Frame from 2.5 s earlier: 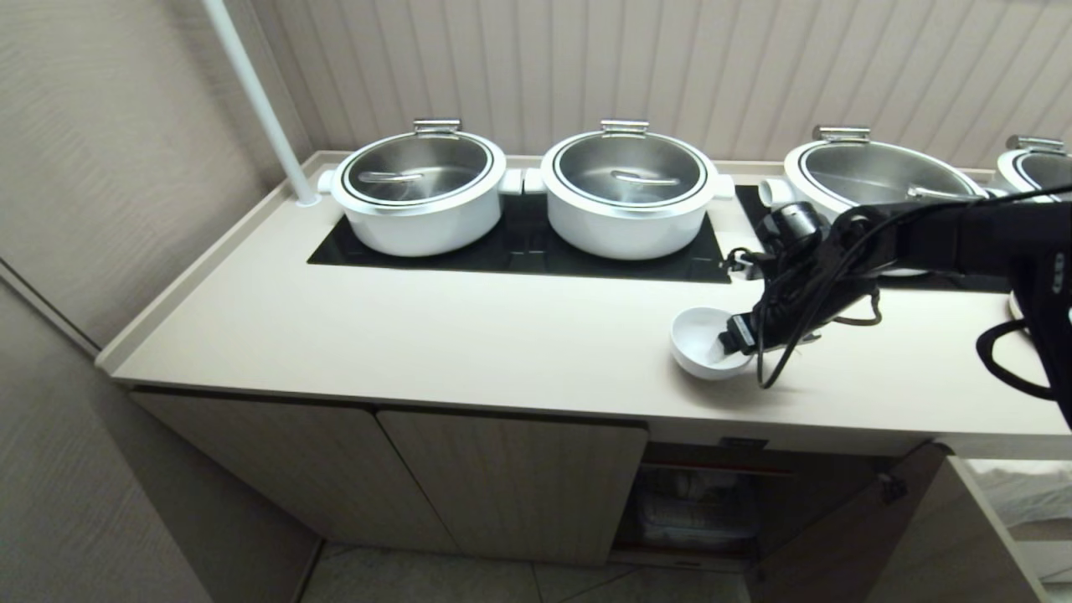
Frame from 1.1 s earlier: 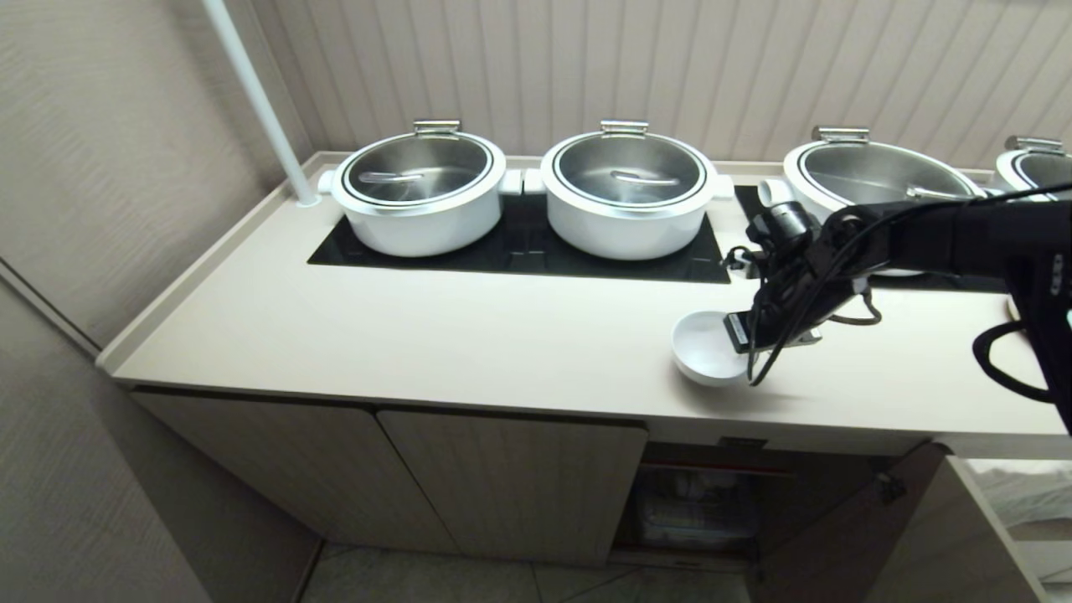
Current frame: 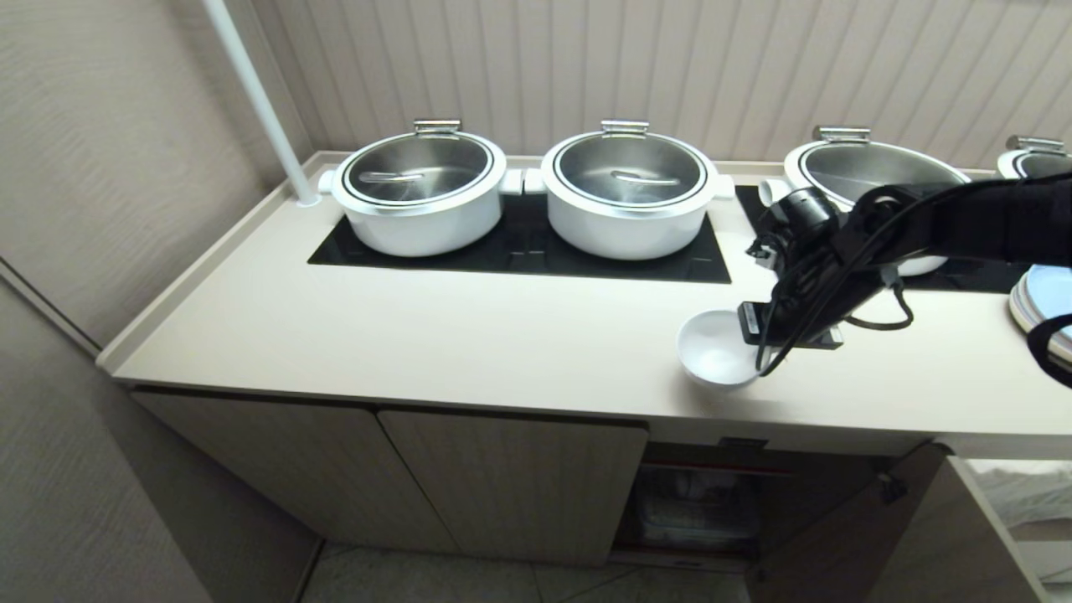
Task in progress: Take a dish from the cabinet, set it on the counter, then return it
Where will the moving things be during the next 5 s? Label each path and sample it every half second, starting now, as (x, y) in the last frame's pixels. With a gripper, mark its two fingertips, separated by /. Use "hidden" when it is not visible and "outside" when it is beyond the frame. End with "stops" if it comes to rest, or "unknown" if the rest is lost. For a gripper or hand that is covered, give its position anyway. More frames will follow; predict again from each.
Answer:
white bowl: (724, 348) (746, 370) (769, 391) (796, 419) (838, 468) (880, 527) (908, 583) (916, 601) stops
robot's right gripper: (752, 353)/(760, 353) (769, 365)/(777, 366) (792, 386)/(800, 387) (826, 421)/(835, 422) (870, 465)/(880, 466) (905, 528)/(915, 529) (939, 600)/(948, 600) outside outside outside (937, 599)/(946, 598)

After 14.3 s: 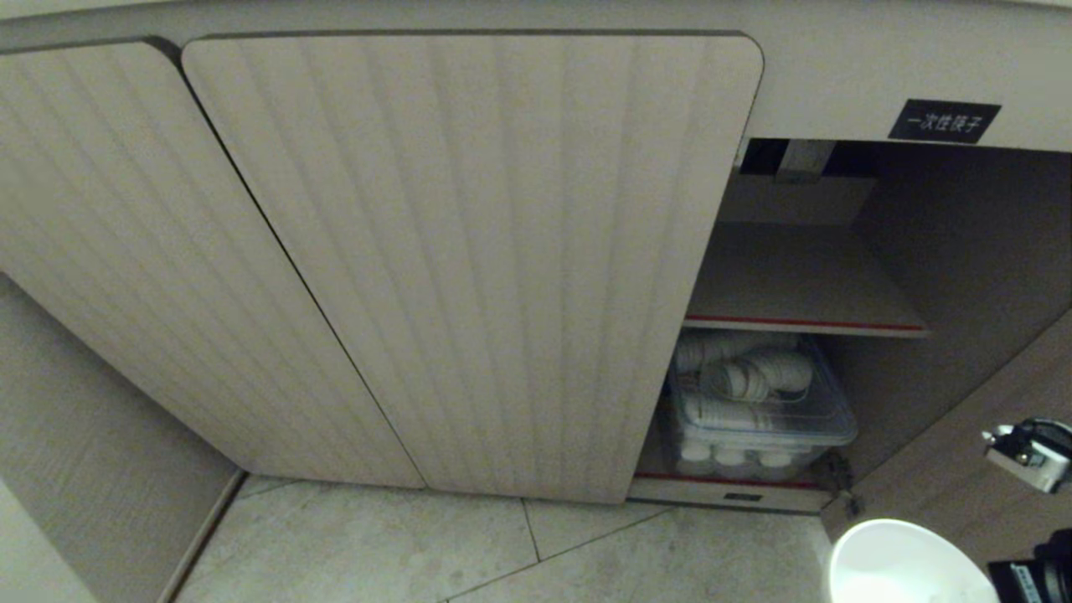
white bowl: (918, 601) (918, 598) (907, 579) (880, 538) (854, 498) (828, 456) (809, 421) (811, 406) (813, 391) (817, 377) (824, 368)
robot's right gripper: outside/(952, 601) outside/(955, 601) (943, 593)/(953, 593) (920, 559)/(930, 562) (877, 502)/(887, 505) (849, 466)/(858, 470) (838, 450)/(847, 456) (847, 436)/(857, 442) (844, 414)/(852, 420) stops

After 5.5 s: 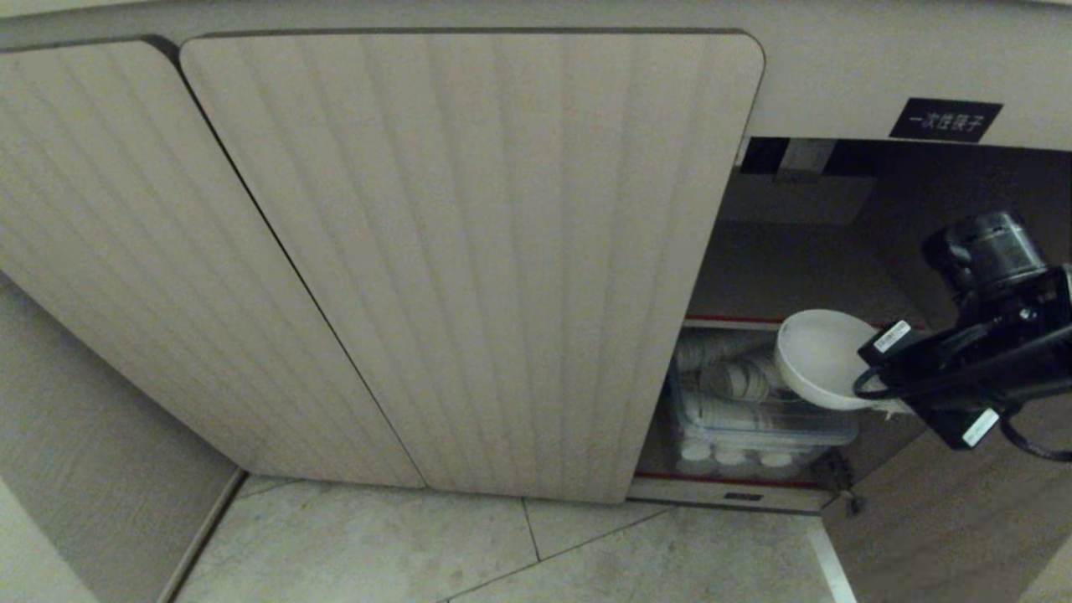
white bowl: (831, 360) (833, 346) (833, 338) (827, 329) (822, 319) (817, 310) (819, 310) (820, 310) (820, 306) (819, 296) (814, 295)
robot's right gripper: (862, 393)/(869, 401) (864, 383)/(871, 390) (863, 371)/(869, 378) (853, 354)/(859, 361) (845, 346)/(850, 353) (842, 343)/(847, 350) (845, 345)/(850, 352) (847, 348)/(853, 355) (846, 339)/(851, 346) (840, 328)/(844, 334) (832, 327)/(836, 334)

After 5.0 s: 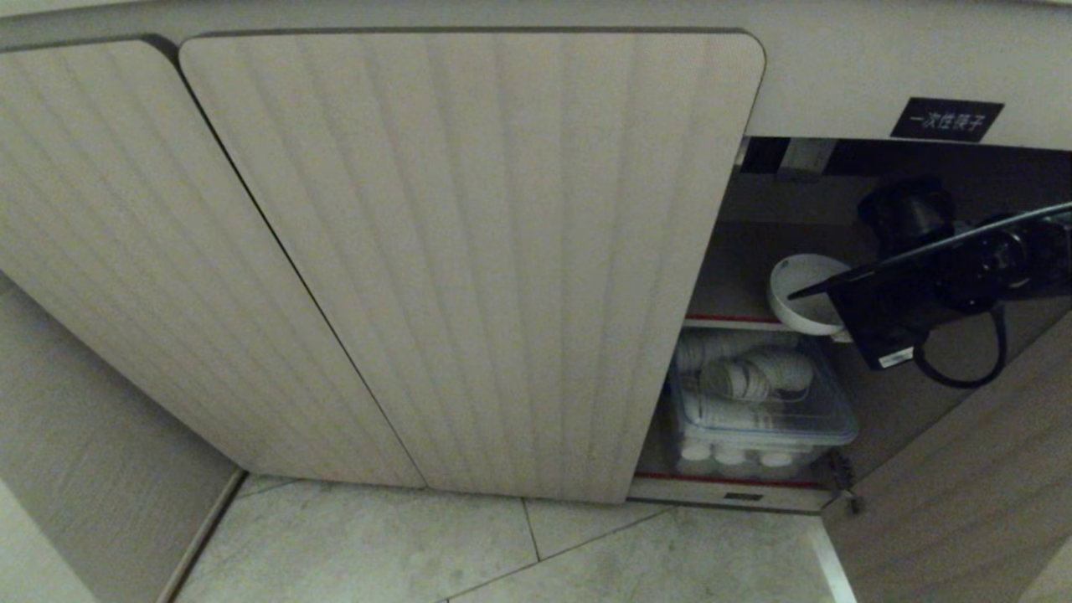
white bowl: (814, 295) (811, 289) (810, 289) (807, 289) (802, 286) (799, 291) (794, 290) (789, 287) (786, 285) stops
robot's right gripper: (832, 327)/(836, 334) (828, 319)/(831, 326) (827, 322)/(831, 328) (823, 320)/(827, 327) (818, 319)/(821, 325) (815, 323)/(818, 330) (811, 316)/(814, 323) (803, 313)/(806, 319) (798, 318)/(801, 325) (794, 313)/(797, 319) (790, 312)/(793, 318)

